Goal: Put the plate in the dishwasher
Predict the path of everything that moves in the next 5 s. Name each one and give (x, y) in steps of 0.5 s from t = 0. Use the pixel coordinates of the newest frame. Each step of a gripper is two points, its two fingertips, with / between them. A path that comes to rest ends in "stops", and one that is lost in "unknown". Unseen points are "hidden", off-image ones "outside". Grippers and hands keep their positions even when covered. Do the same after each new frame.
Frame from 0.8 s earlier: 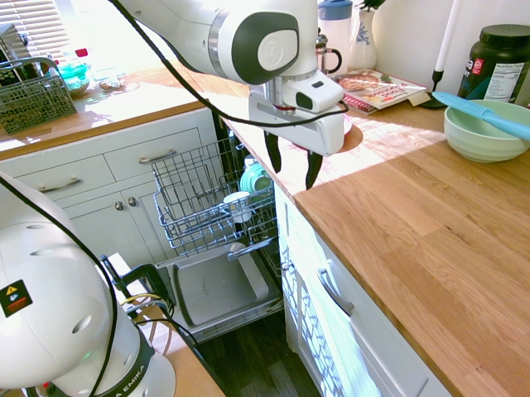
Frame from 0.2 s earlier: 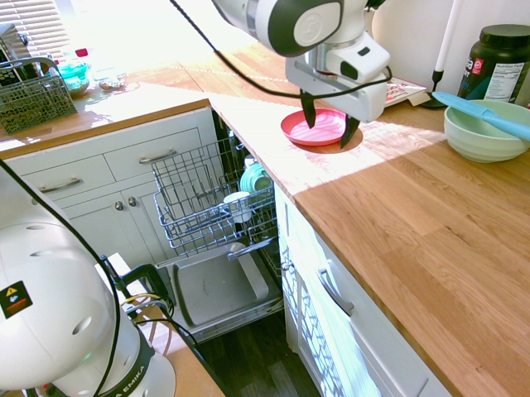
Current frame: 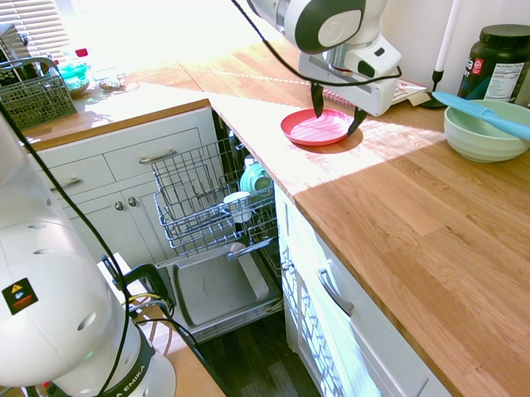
red plastic plate: (316, 127) (316, 127) (316, 127) (313, 126) (306, 124) (281, 116) (243, 103) (195, 122) (193, 157) (198, 173) (199, 180)
robot gripper: (318, 117)/(348, 136) (313, 127)/(339, 144) (320, 127)/(344, 146) (320, 134)/(333, 144) (322, 133)/(328, 140) (301, 116)/(304, 121) (264, 88)/(267, 91) (203, 99)/(207, 98) (191, 131)/(195, 129) (194, 148)/(198, 145) (194, 154)/(198, 153)

